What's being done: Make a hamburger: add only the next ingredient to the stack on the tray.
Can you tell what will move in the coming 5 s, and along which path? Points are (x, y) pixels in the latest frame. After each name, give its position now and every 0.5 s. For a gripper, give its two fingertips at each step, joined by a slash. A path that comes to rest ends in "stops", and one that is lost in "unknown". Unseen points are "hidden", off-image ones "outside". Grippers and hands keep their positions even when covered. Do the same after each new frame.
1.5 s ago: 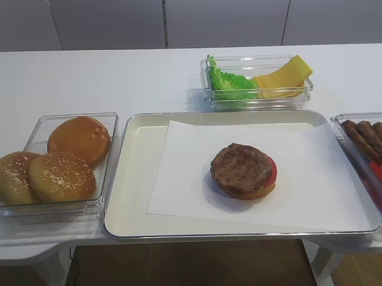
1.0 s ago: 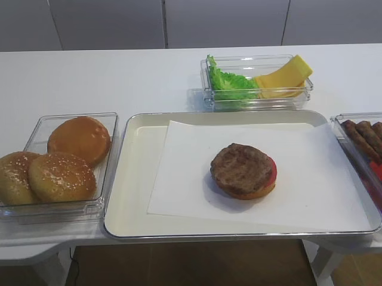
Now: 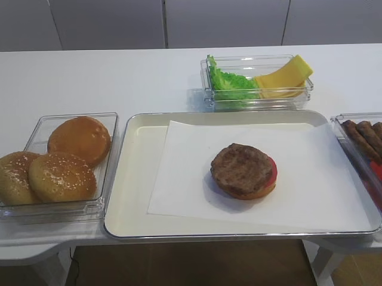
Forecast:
yellow cheese slice: (286, 77) (286, 77) (286, 77) (286, 77) (286, 77) (286, 77) (286, 77) (286, 77) (286, 77) (292, 73) (292, 82)
robot's right gripper: outside outside outside (330, 49)/(364, 50) (299, 56)/(327, 57) (308, 60)/(327, 65) (301, 70)/(315, 73) (308, 71)/(309, 72) (308, 71)/(308, 71) (310, 60)/(311, 60) (317, 38)/(318, 38)

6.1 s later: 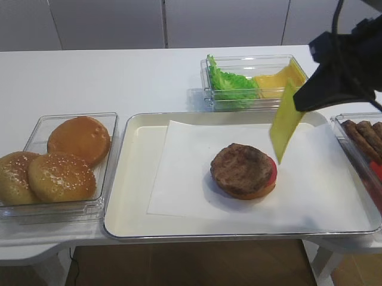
yellow cheese slice: (286, 120) (229, 139) (237, 159) (226, 151) (209, 148) (222, 160) (234, 162) (240, 160) (239, 163) (239, 164) (244, 165)
robot's right gripper: (296, 103)/(297, 103) (239, 125)/(240, 125) (237, 141)/(238, 141) (225, 138)/(226, 138) (213, 132)/(214, 132) (237, 147)/(237, 147) (260, 152)/(261, 152) (268, 150)/(269, 150) (267, 155)/(268, 154) (269, 157)/(271, 156) (271, 152)/(298, 145)

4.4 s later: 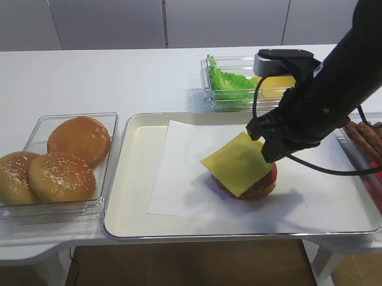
robot's right gripper: (266, 157)/(267, 157) (266, 157)/(291, 151) (323, 135)/(351, 128) outside outside outside stops

